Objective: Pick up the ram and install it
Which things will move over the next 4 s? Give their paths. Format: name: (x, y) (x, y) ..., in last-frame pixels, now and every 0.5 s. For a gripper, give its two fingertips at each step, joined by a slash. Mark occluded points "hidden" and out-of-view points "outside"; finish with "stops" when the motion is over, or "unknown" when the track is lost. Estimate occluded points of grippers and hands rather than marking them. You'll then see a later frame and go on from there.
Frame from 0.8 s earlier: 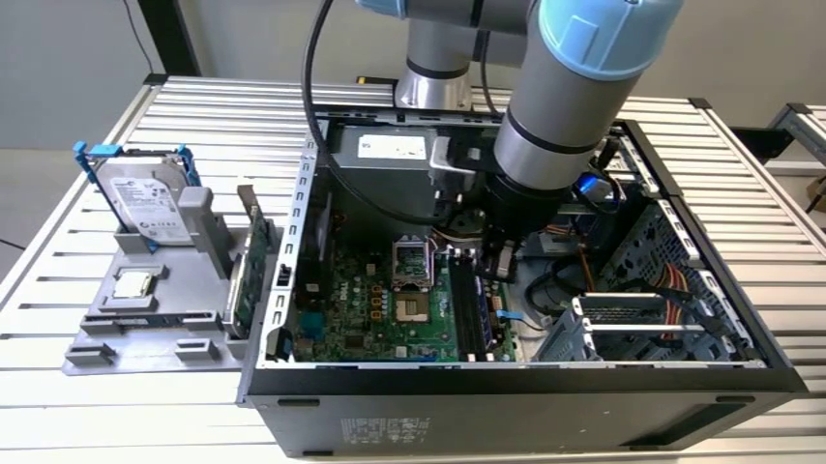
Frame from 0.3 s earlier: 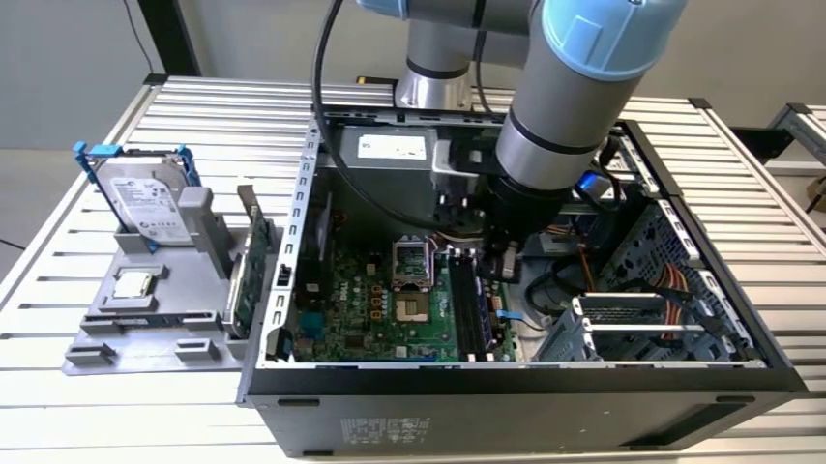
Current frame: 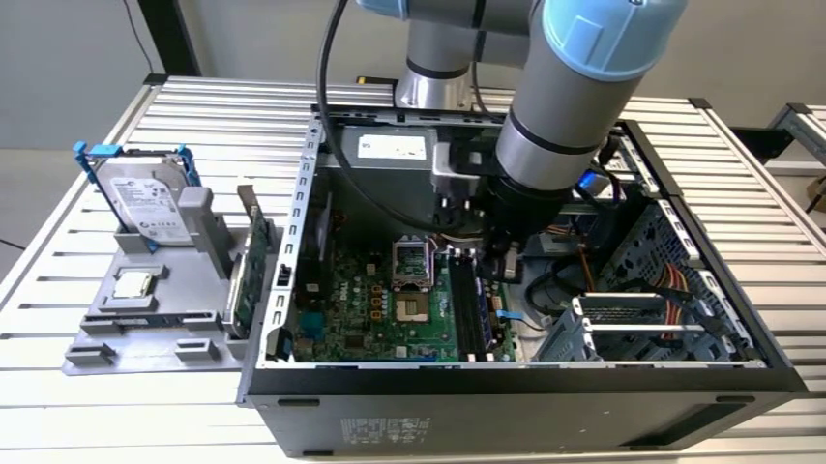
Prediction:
gripper: (483, 274)/(483, 274) (483, 275)/(483, 275) (483, 276)/(483, 276) (487, 281)/(487, 281) (488, 286)/(488, 286) (487, 289)/(487, 289) (484, 293)/(484, 293) (484, 294)/(484, 294) (487, 283)/(487, 283)

